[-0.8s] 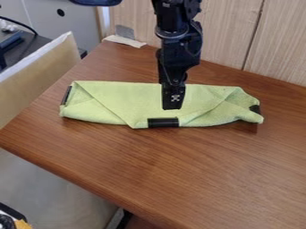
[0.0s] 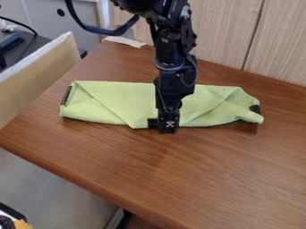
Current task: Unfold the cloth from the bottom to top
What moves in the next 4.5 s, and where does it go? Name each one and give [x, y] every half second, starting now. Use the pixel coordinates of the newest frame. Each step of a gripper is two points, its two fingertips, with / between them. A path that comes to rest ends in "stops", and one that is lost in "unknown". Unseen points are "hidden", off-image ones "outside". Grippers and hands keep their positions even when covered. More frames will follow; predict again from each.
green cloth with black tabs: [160, 104] [161, 105] [162, 106] [163, 107] [167, 100] [170, 94] [170, 99] stops
black robot gripper: [167, 132]/[163, 120] [168, 127]/[164, 117] [170, 121]/[166, 114] [171, 115]/[168, 110] [177, 82]/[174, 78] [181, 56]/[177, 52] [174, 74]/[170, 68] [171, 81]/[164, 69] [175, 74]/[167, 59] [175, 57]/[166, 39]

